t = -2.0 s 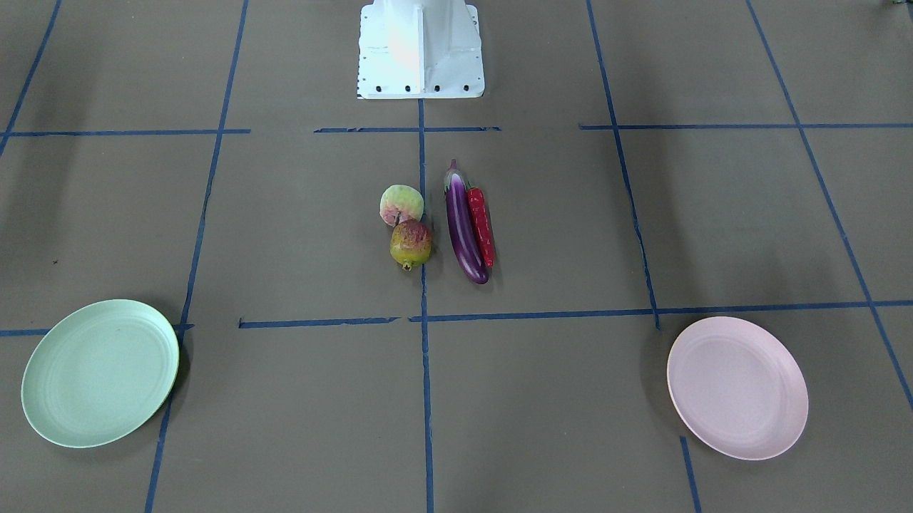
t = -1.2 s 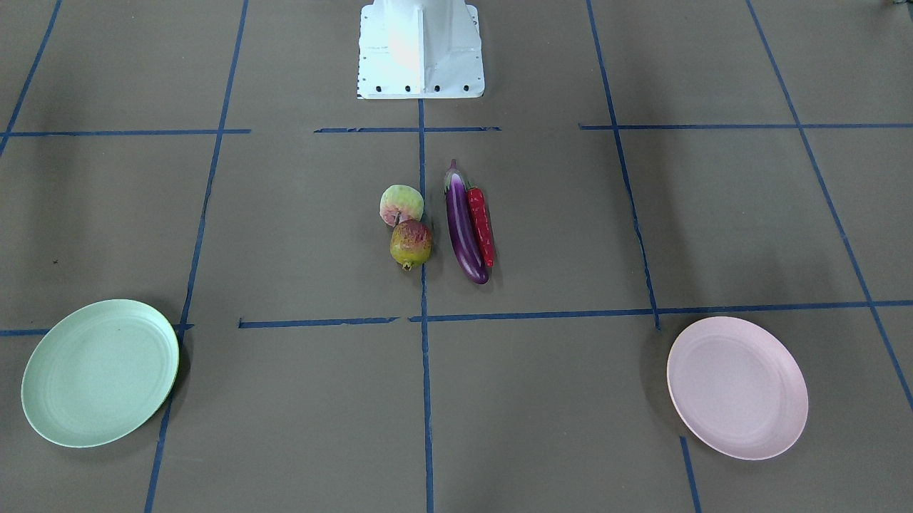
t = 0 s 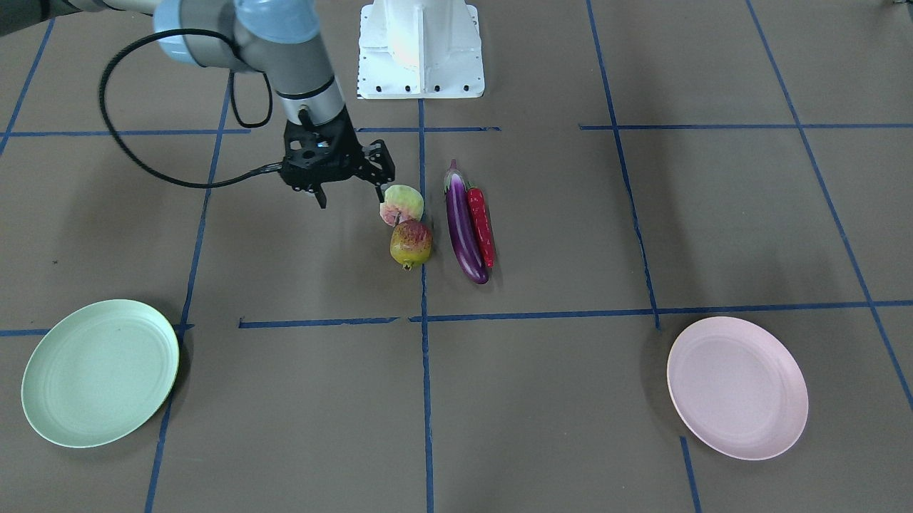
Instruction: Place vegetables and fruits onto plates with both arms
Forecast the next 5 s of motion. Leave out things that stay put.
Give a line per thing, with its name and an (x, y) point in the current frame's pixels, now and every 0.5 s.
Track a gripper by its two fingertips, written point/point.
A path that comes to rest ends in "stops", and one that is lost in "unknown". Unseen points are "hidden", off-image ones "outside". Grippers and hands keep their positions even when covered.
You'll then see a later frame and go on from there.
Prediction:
pale green-pink peach: (402, 205) (402, 205) (402, 205) (389, 206) (354, 207) (314, 213) (208, 274) (102, 335) (90, 345) (106, 338) (120, 334)
robot's right gripper: (378, 202)/(324, 208) (425, 208)/(374, 209) (424, 214)/(375, 213) (428, 211)/(381, 211) (420, 192)/(377, 191) (332, 214)/(280, 219) (184, 299)/(128, 316) (108, 338)/(55, 359) (108, 339)/(46, 362) (189, 323)/(128, 343) (379, 271)/(323, 279)

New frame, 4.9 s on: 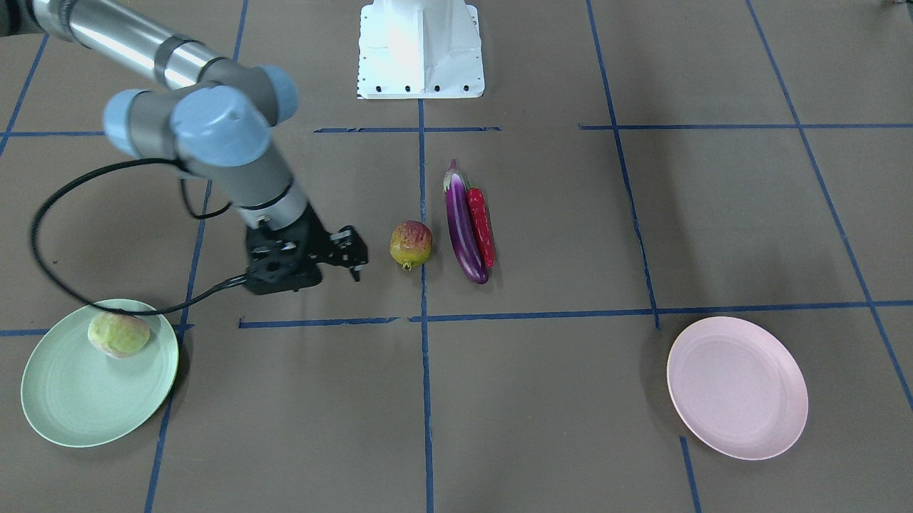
red-green pomegranate: (411, 244) (412, 244) (413, 245) (409, 249) (331, 296) (147, 362) (89, 378) (52, 388) (52, 384) stops
robot's left gripper: outside outside outside outside outside outside outside outside outside outside (910, 196)/(854, 189)
robot's right gripper: (352, 281)/(296, 290) (444, 235)/(391, 236) (438, 236)/(388, 236) (434, 242)/(394, 242) (363, 290)/(319, 294) (165, 348)/(114, 365) (74, 381)/(25, 403) (70, 372)/(16, 394) outside outside outside

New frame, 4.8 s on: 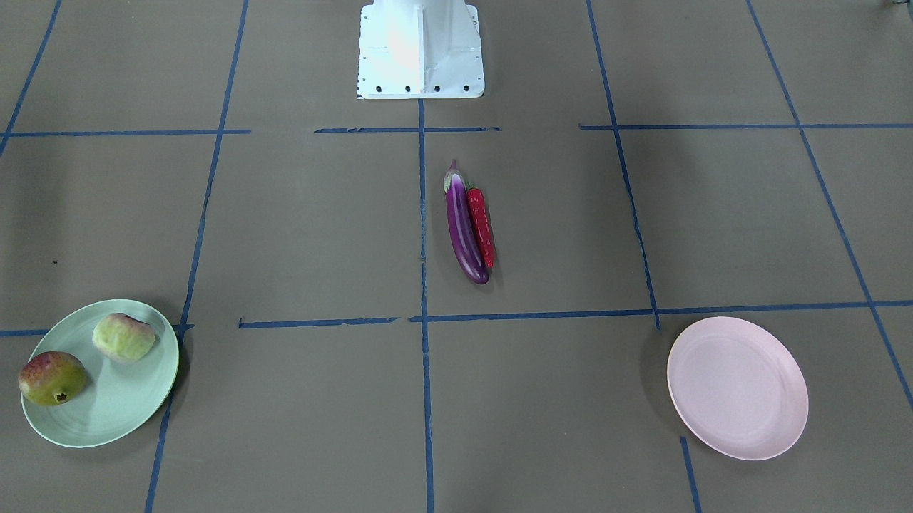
purple eggplant: (464, 227) (464, 227) (464, 227) (463, 227) (462, 227) (461, 227) (461, 227) (461, 227) (461, 227) (493, 242) (546, 267)
robot's left gripper: outside (800, 217)/(747, 211) (600, 210)/(551, 211) (498, 190)/(455, 197) (472, 192)/(435, 199) (466, 188)/(430, 195) (463, 182)/(428, 188) (460, 182)/(426, 189) (456, 186)/(425, 193) (452, 190)/(430, 195) (457, 191)/(440, 195)

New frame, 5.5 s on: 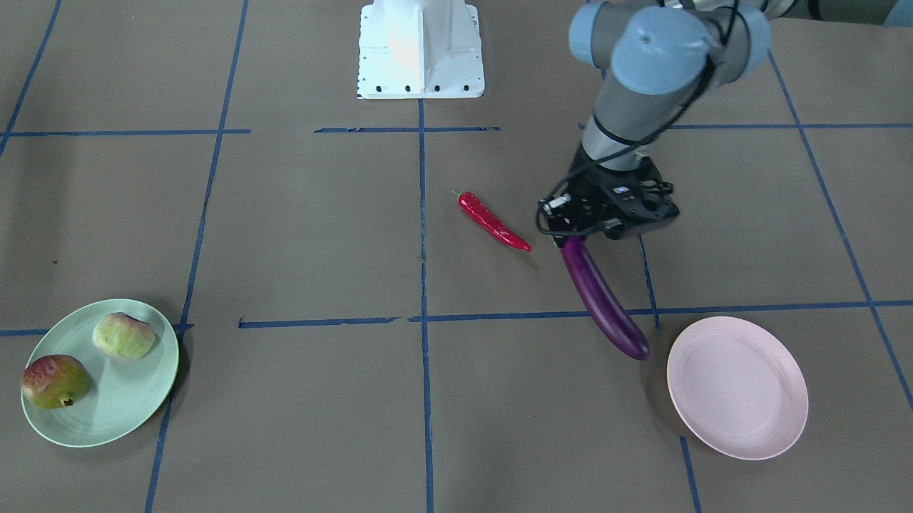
purple eggplant: (599, 292) (663, 351) (727, 409) stops
red chili pepper: (492, 222) (492, 222) (492, 222) (492, 222) (492, 222) (493, 222) (495, 222) (521, 236) (590, 276) (650, 310) (709, 345)
robot's left gripper: (569, 237)/(552, 242) (694, 318)/(678, 321) (719, 353)/(696, 356) (714, 323)/(663, 331) (591, 251)/(545, 271) (510, 198)/(474, 222) (493, 191)/(463, 211) (490, 206)/(478, 212) (599, 253)/(584, 257) (738, 316)/(721, 318) (760, 330)/(727, 333)

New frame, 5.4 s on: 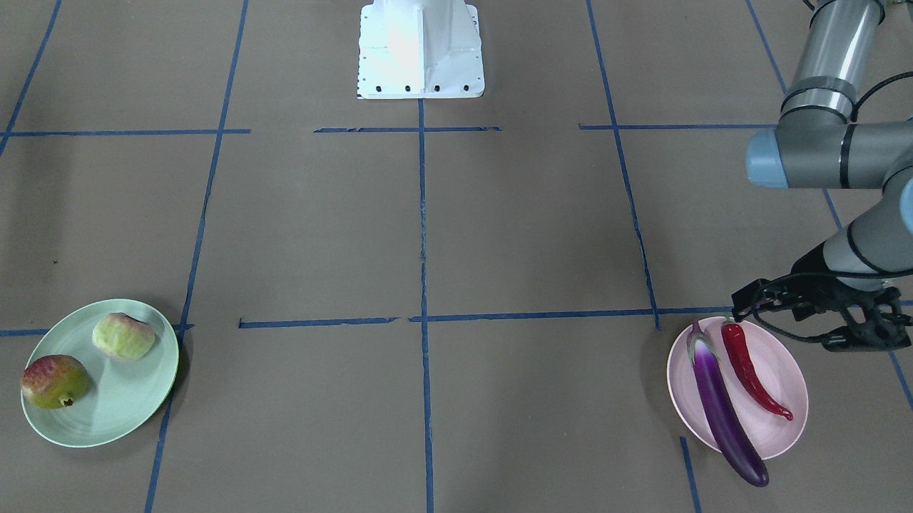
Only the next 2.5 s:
robot's left gripper: (790, 312)/(736, 314) (905, 243)/(846, 233) outside outside stops

